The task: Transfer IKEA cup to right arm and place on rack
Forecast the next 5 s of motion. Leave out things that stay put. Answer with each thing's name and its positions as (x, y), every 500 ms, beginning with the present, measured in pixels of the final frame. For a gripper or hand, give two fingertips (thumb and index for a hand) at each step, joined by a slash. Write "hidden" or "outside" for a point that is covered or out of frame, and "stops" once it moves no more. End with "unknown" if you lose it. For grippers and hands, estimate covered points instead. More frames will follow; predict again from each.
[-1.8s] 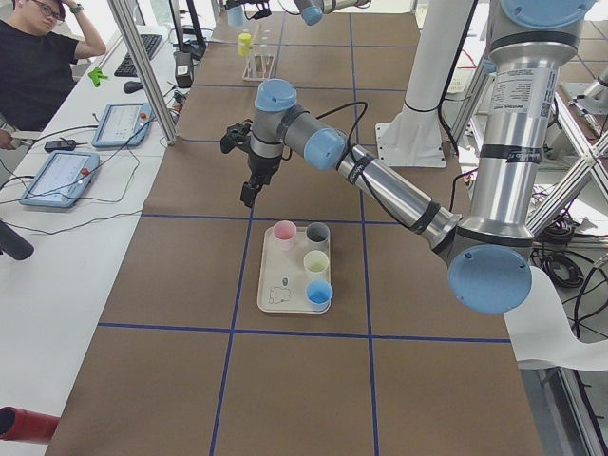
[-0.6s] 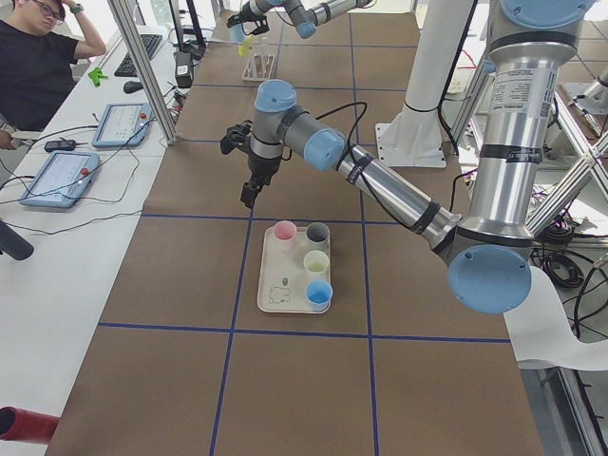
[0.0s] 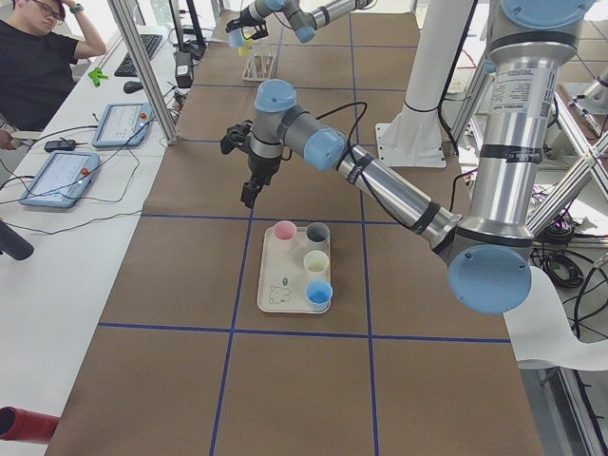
light blue cup: (236, 38) (239, 45) (241, 51) stops
robot's left gripper: (250, 206)/(265, 185) (250, 208)/(265, 187) (250, 208)/(265, 187) (247, 211)/(263, 190) (246, 224)/(261, 202) (248, 234)/(261, 210) (256, 241)/(266, 217) (265, 249)/(274, 225) (272, 250)/(280, 227) (278, 247)/(283, 231) (279, 246)/(282, 237)
robot's right gripper: (238, 31)/(229, 34) (241, 33)/(232, 36) (245, 34)/(232, 38) (241, 35)/(228, 37) (246, 48)/(229, 38) (258, 63)/(243, 49) (272, 76)/(258, 64) (288, 85)/(272, 78) (291, 87)/(276, 80) stops

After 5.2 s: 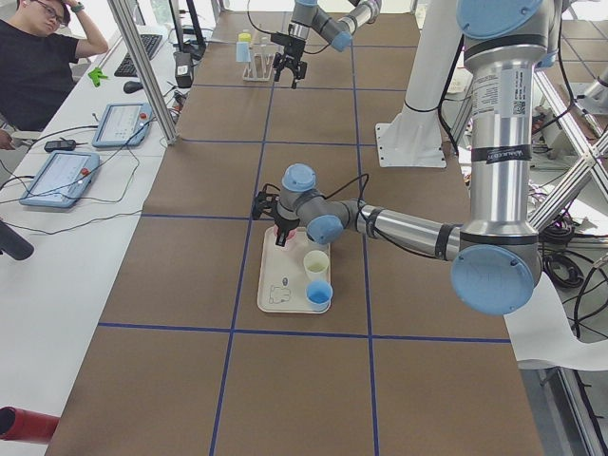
pink cup: (285, 235) (277, 213) (269, 191) (260, 169) hidden hidden hidden hidden hidden hidden hidden
robot's left gripper: (280, 243)/(281, 239) (280, 240)/(280, 240) (269, 224)/(269, 223) (261, 181)/(261, 180) (279, 133)/(279, 132) (300, 108)/(300, 108) (301, 105)/(301, 105) (303, 106)/(303, 106) stops
robot's right gripper: (293, 89)/(278, 83) (294, 90)/(278, 84) (299, 95)/(282, 89) (303, 104)/(284, 99) (305, 107)/(288, 103) (311, 109)/(291, 104) (314, 110)/(294, 106) (319, 108)/(298, 104) stops

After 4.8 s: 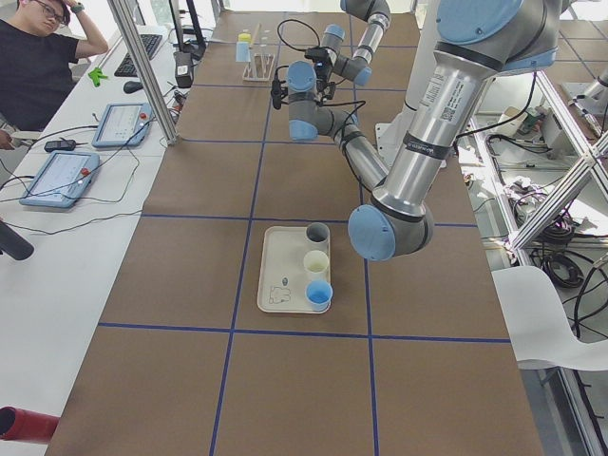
hand on the left: (13, 141)/(13, 148) (13, 141)/(13, 148) (13, 141)/(13, 148) (13, 141)/(13, 148) (14, 141)/(14, 148) (14, 141)/(14, 148) outside outside outside outside (37, 136)/(31, 147)
hand on the right: (61, 4)/(52, 0) (61, 4)/(53, 0) (62, 4)/(53, 0) (63, 4)/(54, 0) (62, 3)/(54, 0) (62, 3)/(54, 0) (61, 3)/(53, 0) (60, 3)/(53, 0) (55, 9)/(48, 5) (41, 25)/(34, 19) (32, 37)/(26, 30)
robot's left gripper: (308, 107)/(308, 106) (308, 107)/(308, 106) (308, 108)/(308, 105) (301, 120)/(301, 96) (282, 141)/(284, 117) (260, 168)/(269, 150) (256, 180)/(267, 162) (261, 176)/(272, 156) stops
robot's right gripper: (319, 108)/(300, 105) (317, 109)/(301, 106) (317, 109)/(302, 107) (315, 110)/(300, 107) (302, 112)/(288, 107) (276, 98)/(263, 90) (258, 58)/(245, 49) (245, 19)/(232, 11) outside (234, 2)/(224, 1) (233, 9)/(224, 9)

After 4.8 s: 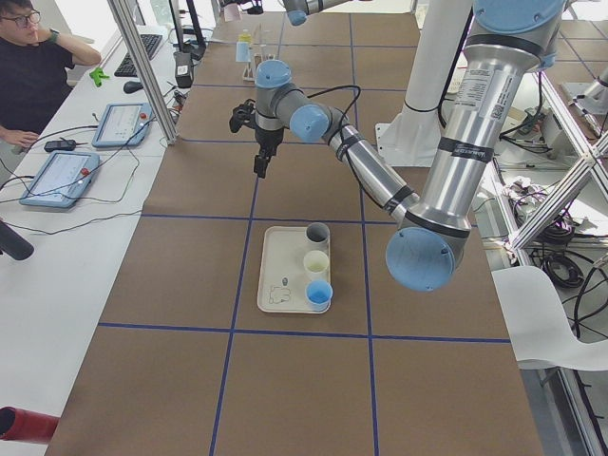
pink cup: (232, 12) (236, 16) (239, 19) (241, 22) (242, 24) (243, 26) stops
robot's right gripper: (233, 8)/(224, 8) (235, 11)/(227, 12) (240, 14)/(231, 16) (242, 16)/(233, 18) (243, 18)/(235, 20) stops

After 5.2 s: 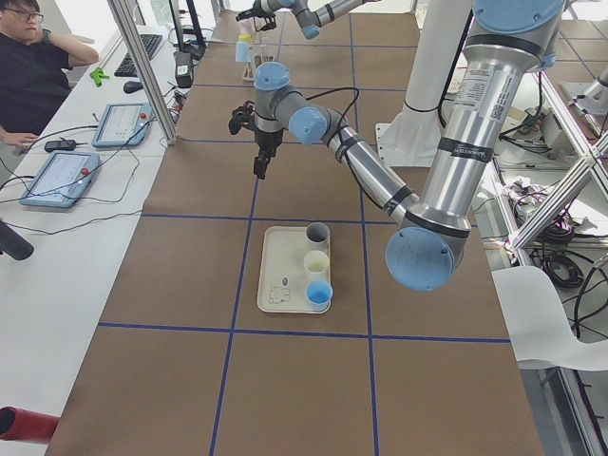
robot's left gripper: (262, 178)/(272, 157) (262, 178)/(272, 157) (262, 178)/(272, 158) (261, 178)/(272, 158) (261, 182)/(272, 161) (260, 190)/(271, 169) (271, 221)/(283, 199) (291, 260)/(303, 236) (304, 302)/(315, 276) (308, 317)/(318, 292) (310, 313)/(315, 298)
robot's right gripper: (247, 19)/(238, 21) (247, 19)/(238, 22) (247, 18)/(237, 21) (244, 14)/(234, 17) (246, 17)/(233, 14) (257, 35)/(242, 23) (267, 43)/(253, 31) (276, 50)/(265, 42) (283, 60)/(274, 53) stops

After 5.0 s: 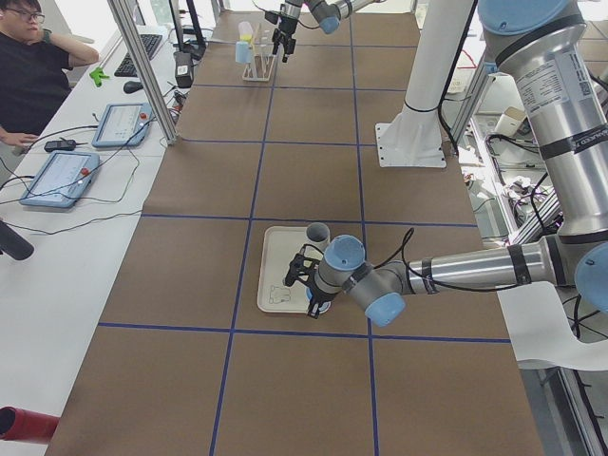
bright blue cup: (319, 294) (319, 294) (318, 294) hidden hidden hidden hidden hidden (297, 92) (301, 90) (307, 90)
hand on the right: outside outside outside outside outside outside outside outside (35, 36)/(29, 41) (34, 33)/(30, 40) (42, 16)/(36, 18)
robot's left gripper: (309, 313)/(316, 297) (312, 306)/(314, 301) (316, 300)/(316, 300) (304, 297)/(304, 296) (267, 252)/(267, 251) (252, 182)/(252, 181) (268, 137)/(268, 136) (283, 112)/(283, 112) (293, 101)/(293, 101) (297, 100)/(297, 99) (303, 101)/(303, 100)
robot's right gripper: (284, 63)/(275, 56) (285, 64)/(275, 57) (285, 65)/(276, 58) (286, 72)/(275, 66) (288, 84)/(275, 77) (293, 90)/(278, 84) (296, 96)/(279, 91) (304, 105)/(287, 101) (316, 108)/(296, 104) (321, 108)/(300, 105) (322, 105)/(301, 102)

